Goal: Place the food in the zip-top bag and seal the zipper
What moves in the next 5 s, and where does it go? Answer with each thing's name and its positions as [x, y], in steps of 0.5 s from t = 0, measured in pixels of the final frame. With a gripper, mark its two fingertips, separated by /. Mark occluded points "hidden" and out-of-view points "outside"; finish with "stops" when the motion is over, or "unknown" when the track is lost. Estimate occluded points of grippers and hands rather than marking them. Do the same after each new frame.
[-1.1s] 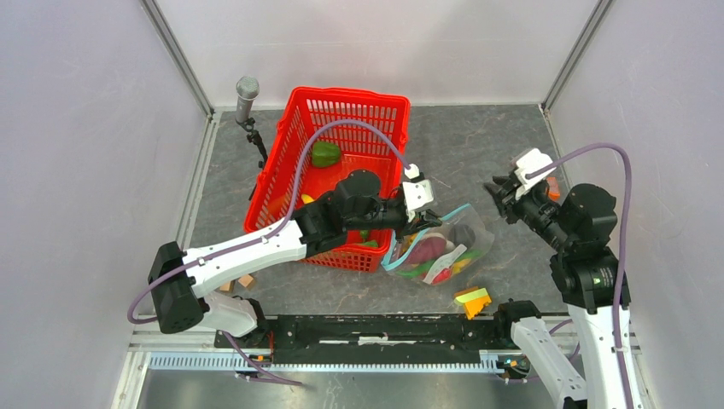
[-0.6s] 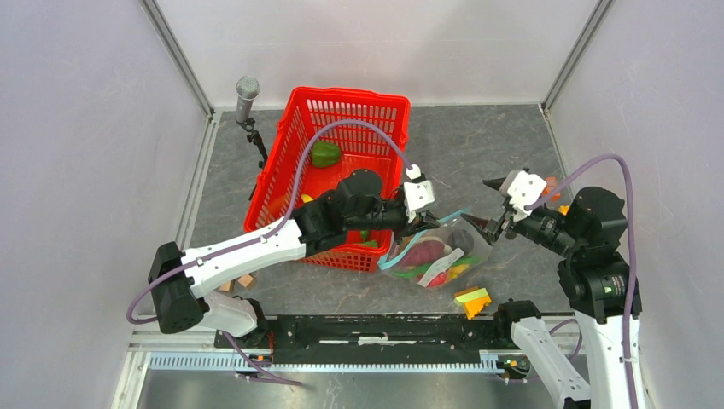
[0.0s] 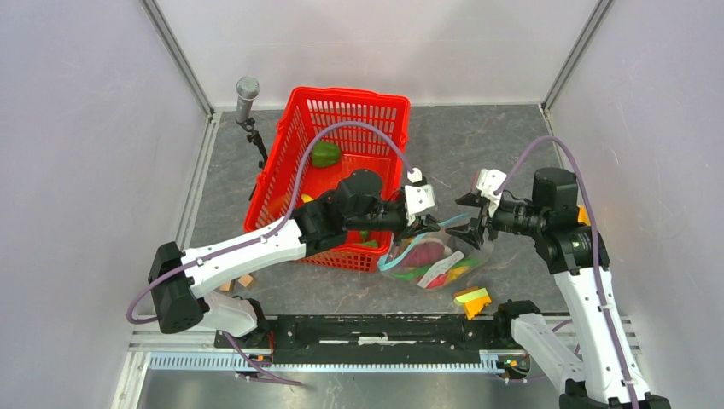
clear zip-top bag of toy food: [436, 252] [438, 246] [449, 230] [444, 238] [443, 245] [447, 242] [451, 233] [467, 221] [468, 205] [459, 217] [445, 258]
robot's left gripper: [439, 226]/[439, 226] [441, 218]/[441, 218] [443, 211]/[443, 211] [453, 211]/[453, 211] [461, 211]/[461, 211] [460, 212]/[460, 212] [442, 207]/[442, 207] [430, 204]/[431, 205] [404, 185]/[422, 220] [374, 185]/[398, 217] [365, 191]/[388, 220]
robot's right gripper: [446, 229]/[454, 202] [453, 211]/[453, 211] [478, 191]/[478, 191] [484, 193]/[494, 185] [460, 220]/[472, 198] [469, 210]/[469, 210] [482, 197]/[482, 197] [500, 187]/[500, 187] [512, 168]/[512, 168] [459, 207]/[484, 186] [466, 191]/[487, 186]

